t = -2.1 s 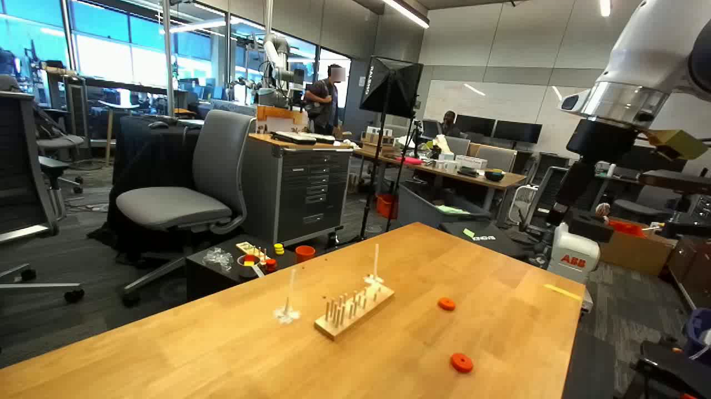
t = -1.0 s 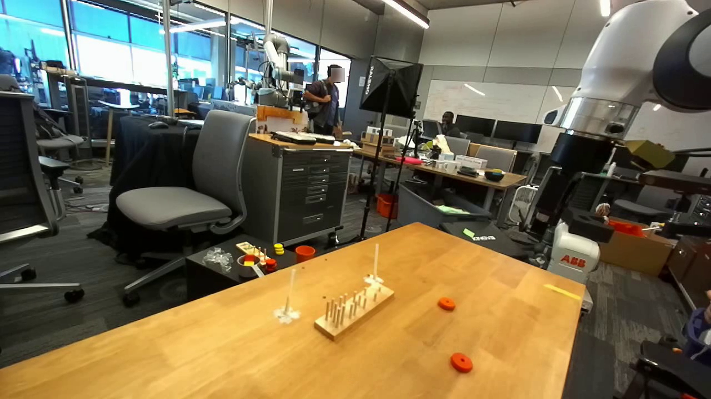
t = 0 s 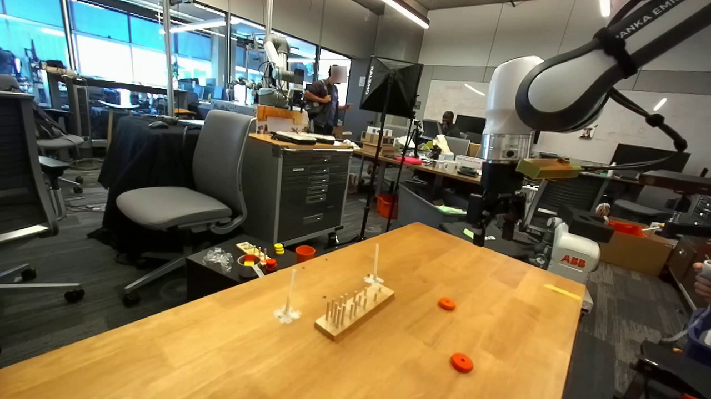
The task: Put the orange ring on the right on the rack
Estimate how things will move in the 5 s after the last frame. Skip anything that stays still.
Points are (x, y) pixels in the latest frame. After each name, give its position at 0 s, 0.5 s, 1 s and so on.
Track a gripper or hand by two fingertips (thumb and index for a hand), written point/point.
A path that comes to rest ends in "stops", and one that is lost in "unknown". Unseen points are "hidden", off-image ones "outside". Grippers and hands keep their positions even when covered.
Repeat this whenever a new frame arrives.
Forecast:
human hand: (697, 266)/(695, 280) (700, 264)/(696, 274) (681, 265)/(685, 279) (678, 273)/(681, 287) outside (705, 278)/(702, 299) (707, 290)/(704, 309) (708, 308)/(707, 324) outside outside outside
gripper: (505, 240)/(479, 246) (517, 236)/(498, 252) (522, 234)/(507, 254) (498, 231)/(492, 255) (491, 256)/(499, 280) (494, 266)/(504, 289) (480, 273)/(489, 293) (470, 271)/(473, 288) (463, 279)/(462, 295) (466, 282)/(466, 299) (461, 278)/(460, 293)

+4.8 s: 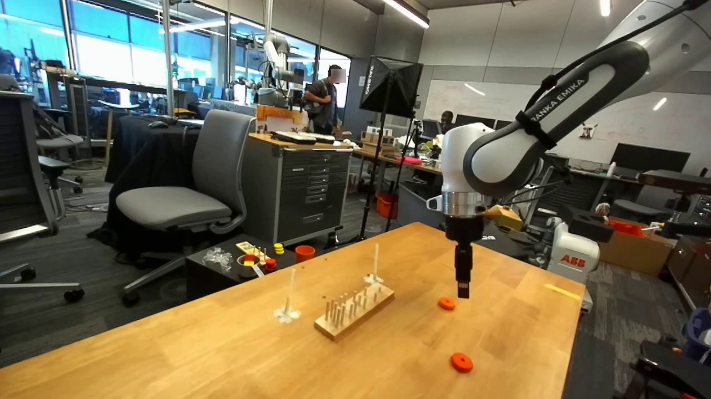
orange ring: (447, 304) (447, 304) (447, 304) (448, 302) (451, 296) (437, 289) (423, 282) (403, 281) (385, 281) (380, 286) (377, 289)
white VR controller: hidden hidden hidden hidden hidden hidden (682, 308) (673, 318) (666, 328) (668, 334) (669, 336)
human hand: outside outside outside outside outside outside (670, 301)/(652, 294) (662, 312)/(644, 304) (656, 322)/(638, 313) (658, 328)/(639, 318) (658, 331)/(639, 321)
gripper: (464, 281)/(464, 298) (457, 278)/(453, 292) (452, 292)/(445, 306) (449, 296)/(444, 306) (455, 294)/(451, 300) (444, 286)/(440, 291) (423, 280)/(418, 285) (402, 279)/(395, 284) (387, 279)/(379, 283) (383, 284)/(374, 289) (380, 288)/(371, 292)

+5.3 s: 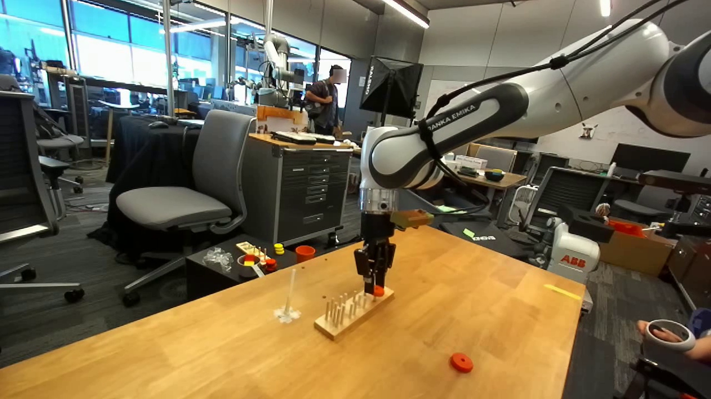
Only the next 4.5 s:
orange ring: (377, 290) (377, 291) (377, 295) (380, 291) (390, 263) (398, 275) (406, 288) (409, 293) stops
wooden peg rack: (354, 309) (354, 309) (355, 310) (359, 301) (370, 270) (380, 284) (389, 298) (393, 304) stops
white VR controller: (670, 337) (674, 340) (676, 337) (676, 316) (678, 269) (682, 282) (687, 295) (684, 291) (675, 275) (669, 262)
human hand: (659, 331)/(640, 323) (662, 334)/(643, 325) (663, 332)/(645, 323) (665, 313)/(647, 304) (669, 273)/(651, 259) (673, 287)/(655, 273) (678, 300)/(659, 286) (675, 296)/(656, 282) (667, 280)/(648, 267) (661, 267)/(642, 255)
gripper: (379, 288)/(370, 293) (380, 288)/(371, 293) (379, 293)/(370, 298) (384, 294)/(370, 302) (396, 261)/(382, 266) (413, 244)/(403, 246) (419, 278)/(418, 278) (418, 273)/(418, 273) (401, 241)/(401, 241) (413, 230)/(407, 230)

